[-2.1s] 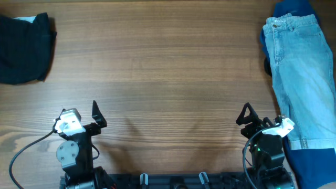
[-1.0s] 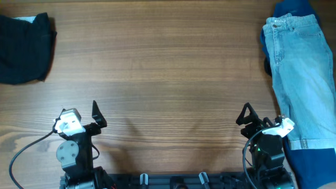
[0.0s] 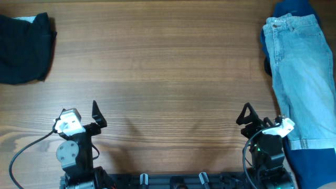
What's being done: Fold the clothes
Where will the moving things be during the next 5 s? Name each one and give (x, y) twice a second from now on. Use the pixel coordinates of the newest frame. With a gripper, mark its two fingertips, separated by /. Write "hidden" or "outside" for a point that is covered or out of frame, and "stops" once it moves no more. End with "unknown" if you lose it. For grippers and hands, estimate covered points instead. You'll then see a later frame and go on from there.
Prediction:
robot's left gripper: (66, 109)/(94, 102) (64, 110)/(92, 102) (63, 111)/(91, 102) (65, 110)/(92, 102) (71, 107)/(98, 101) (75, 102)/(103, 100) (70, 83)/(98, 80) (87, 50)/(112, 46) (90, 49)/(113, 45) stops
robot's right gripper: (247, 104)/(265, 118) (251, 103)/(265, 118) (251, 103)/(255, 120) (261, 95)/(266, 112) (230, 87)/(255, 85) (220, 83)/(248, 76) (220, 54)/(252, 45) (246, 19)/(281, 16) (298, 1)/(330, 6) (287, 28)/(311, 35) (266, 34)/(292, 39)

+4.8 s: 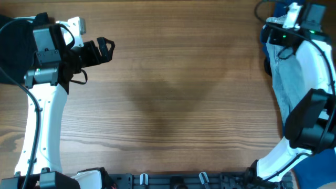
light blue denim shorts: (303, 80) (303, 80) (303, 80) (303, 80) (304, 80) (262, 64) (211, 68) (180, 71) stops
robot's left gripper: (90, 49)/(113, 44) (90, 50)/(114, 45) (90, 51)/(114, 46) (90, 50)/(113, 45) (89, 48)/(113, 44) (88, 44)/(112, 40) (86, 43)/(111, 39) (92, 43)/(116, 41) (98, 20)/(121, 19) (106, 21)/(128, 18) (109, 30)/(129, 26)
robot's right gripper: (264, 32)/(289, 37) (263, 40)/(287, 45) (270, 40)/(286, 45) (277, 43)/(283, 45) (279, 44)/(279, 44) (228, 21)/(229, 21) (158, 40)/(182, 32) (202, 41)/(229, 39) (206, 42)/(233, 42) (206, 43)/(233, 43) (206, 45)/(233, 45)

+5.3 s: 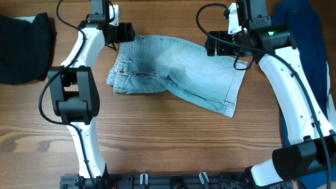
light blue denim shorts: (180, 71) (180, 71) (180, 71) (180, 71) (180, 71) (180, 71) (180, 71) (179, 71) (178, 70) (174, 69) (169, 66)
robot's left gripper: (117, 37)/(135, 34) (111, 23)/(134, 21) outside (115, 46)/(138, 43) (108, 66)/(133, 64) (116, 36)/(139, 33) (116, 38)/(136, 35) (120, 39)/(133, 38) (128, 40)/(129, 40) (118, 28)/(118, 28) (116, 27)/(117, 27)
robot's right gripper: (206, 45)/(233, 45) (206, 44)/(233, 43) (200, 12)/(226, 10) (204, 52)/(229, 53) (208, 70)/(234, 71) (200, 39)/(224, 40) (200, 39)/(224, 39) (200, 39)/(224, 39) (200, 39)/(224, 39) (207, 45)/(230, 47) (225, 45)/(243, 50)

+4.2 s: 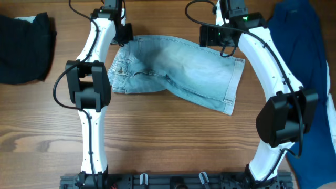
light blue denim shorts: (177, 70) (172, 68) (167, 65) (165, 65) (166, 64) (168, 60) (171, 50) (173, 41) (173, 74) (175, 109) (172, 92)
robot's left gripper: (126, 39)/(126, 39) (116, 27)/(117, 27) (116, 27)/(117, 27) (116, 27)/(117, 27) (115, 28)/(115, 28) (109, 15)/(109, 15) outside outside (50, 28)/(50, 27) (48, 82)/(48, 81) (72, 54)/(73, 54)
robot's right gripper: (201, 39)/(223, 39) (220, 43)/(243, 48) (223, 48)/(240, 53) (221, 56)/(234, 60) (229, 59)/(229, 59) (246, 34)/(247, 35) (273, 6)/(274, 6) (292, 7)/(293, 7) (310, 60)/(311, 60) (307, 98)/(308, 98) (284, 61)/(285, 61)

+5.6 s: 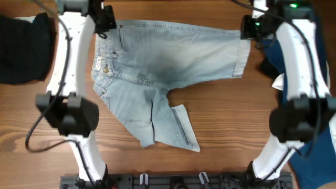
robot's left gripper: (103, 26)/(104, 26) (116, 29)/(116, 29) (104, 27)/(126, 22) (99, 35)/(123, 31) (83, 51)/(111, 46) (74, 53)/(102, 46) (62, 42)/(93, 33) stops
robot's right gripper: (241, 33)/(242, 33) (229, 33)/(229, 33) (217, 33)/(238, 35) (224, 30)/(247, 33) (218, 50)/(244, 53) (184, 91)/(205, 88) (177, 120)/(197, 113) (179, 140)/(196, 132) (186, 134)/(194, 132) (193, 137)/(193, 137) (193, 120)/(193, 120)

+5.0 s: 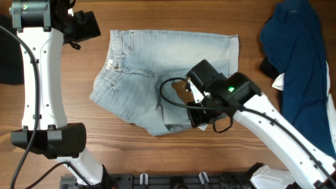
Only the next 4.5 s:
light blue denim shorts: (160, 75) (166, 85) (170, 93) (171, 95) (172, 97) (171, 94) (169, 90) (167, 86) (164, 82) (162, 78)
robot's left gripper: (63, 40)/(94, 32) (63, 40)/(94, 32) (63, 39)/(94, 30) (63, 34)/(94, 26) (114, 45)/(136, 47) (124, 55)/(143, 58) (127, 44)/(145, 47) (116, 32)/(136, 30) (99, 36)/(119, 30) (99, 37)/(120, 32)
robot's right gripper: (193, 120)/(193, 120) (198, 116)/(199, 116) (220, 115)/(221, 115) (220, 98)/(245, 107) (218, 84)/(243, 91) (218, 82)/(243, 89) (218, 80)/(242, 87) (214, 83)/(237, 89) (207, 108)/(229, 112) (210, 111)/(220, 114)

